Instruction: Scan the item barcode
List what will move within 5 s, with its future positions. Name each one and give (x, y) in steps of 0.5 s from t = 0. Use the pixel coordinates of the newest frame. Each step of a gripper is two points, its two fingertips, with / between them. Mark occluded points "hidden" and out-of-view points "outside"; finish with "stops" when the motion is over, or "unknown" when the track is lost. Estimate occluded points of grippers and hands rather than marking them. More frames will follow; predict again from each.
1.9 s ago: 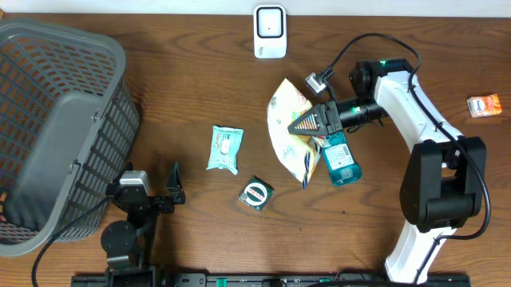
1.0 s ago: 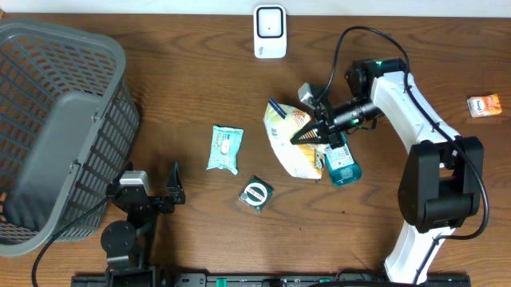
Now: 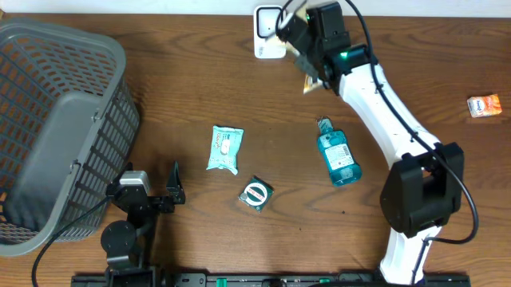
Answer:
yellow and white snack bag: (310, 49) (307, 24) (311, 22) (394, 64) (461, 98) stops
teal mouthwash bottle: (338, 154) (338, 154) (338, 154) (338, 154) (338, 154) (338, 154) (337, 154) (336, 155) (333, 155) (328, 144) (323, 126)
small orange packet: (484, 105) (484, 105) (484, 105) (489, 107) (494, 109) stops
robot's right gripper: (310, 42)/(310, 42) (299, 21)/(299, 21) (308, 15)/(308, 15) (431, 53)/(431, 53) (450, 81)/(487, 89) (400, 38)/(444, 50) (310, 103)/(343, 99) (307, 129)/(334, 123) (316, 131)/(325, 129) (316, 112)/(323, 110) (315, 96)/(323, 95)

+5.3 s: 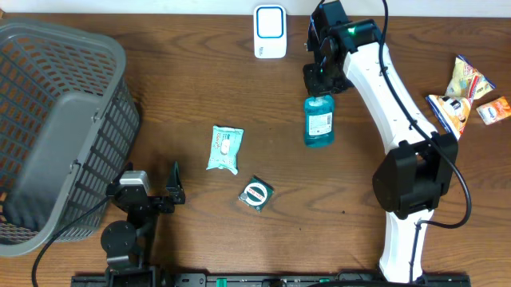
teal mouthwash bottle: (319, 116) (315, 98) (312, 82) (313, 90) (313, 121) (314, 121) (317, 120) (320, 120) (296, 131) (290, 131) (296, 125)
robot's right gripper: (314, 91)/(322, 89) (313, 82)/(322, 80) (313, 80)/(321, 78) (312, 78)/(322, 77) (310, 84)/(327, 82) (295, 110)/(314, 105) (306, 121)/(328, 116) (322, 120)/(331, 117) (289, 133)/(296, 130) (284, 134)/(291, 130) (290, 128)/(299, 123)

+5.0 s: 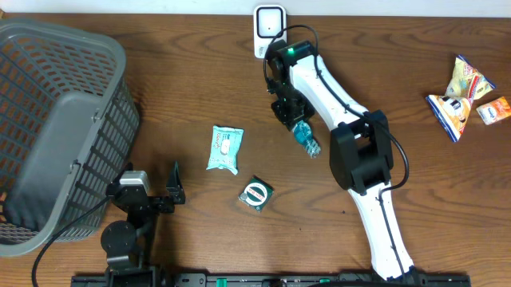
teal mouthwash bottle: (296, 125) (295, 127) (291, 125) (287, 125) (283, 126) (279, 126) (280, 99) (279, 49) (281, 20) (315, 32) (350, 45)
robot's right gripper: (290, 128)/(299, 123) (280, 127)/(296, 119) (281, 122)/(290, 117) (279, 119)/(282, 117) (271, 126)/(273, 125) (275, 119)/(276, 119) (280, 101)/(281, 99) (272, 43)/(275, 39) (273, 13)/(276, 9) (273, 12)/(275, 8) (312, 22)/(315, 19)

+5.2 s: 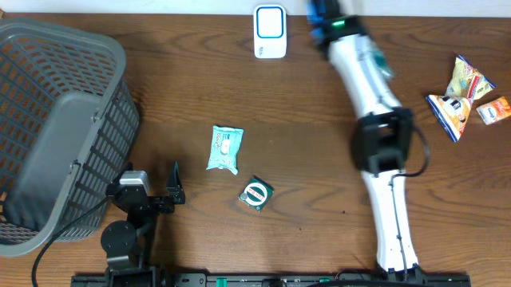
yellow and white snack bag: (461, 98) (472, 106) stops
teal mouthwash bottle: (363, 49) (432, 87) (441, 94) stops
mint green wipes pack: (225, 149) (225, 149) (225, 149) (225, 149) (226, 149) (231, 148) (241, 147) (263, 154) (270, 139) (274, 117) (287, 110)
robot's right gripper: (370, 43)/(374, 40) (435, 79)/(463, 78) (331, 58)/(367, 66) (229, 126)/(264, 123) (205, 148)/(237, 135) (219, 152)/(237, 144) (235, 161)/(254, 150) (260, 163)/(260, 163) (263, 145)/(263, 145) (268, 107)/(268, 107) (287, 118)/(287, 118)

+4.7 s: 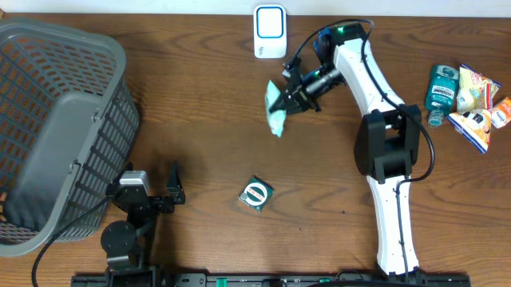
mint green wipes pack: (275, 108) (288, 101) (269, 54) (281, 44) (294, 34) (317, 34) (384, 75) (410, 91) stops
robot's right gripper: (273, 113)/(273, 113) (286, 110)/(286, 110) (271, 60)/(271, 60) (259, 8)/(259, 8) (262, 22)/(262, 22) (345, 52)/(345, 52) (403, 89)/(433, 94) (326, 83)/(363, 100) (257, 151)/(298, 160) (241, 182)/(277, 191) (243, 196)/(274, 206)

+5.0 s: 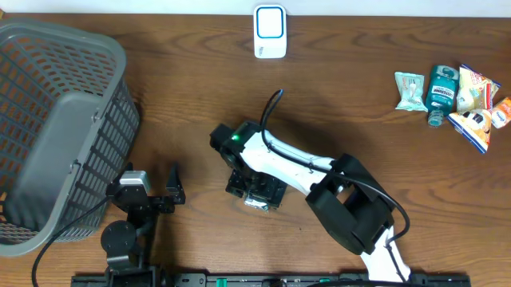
small dark green box with white ring: (259, 196) (253, 192) (255, 191) (255, 191) (256, 192) (265, 190) (273, 188) (264, 155) (255, 129) hidden hidden
robot's right gripper: (243, 196)/(274, 206) (241, 192)/(265, 197) (244, 180)/(280, 175) (239, 187)/(271, 192) (251, 191)/(267, 192) (265, 176)/(282, 174) (266, 192)/(283, 189) (254, 150)/(270, 149) (249, 117)/(265, 114) (257, 62)/(274, 60) (256, 11)/(274, 10)

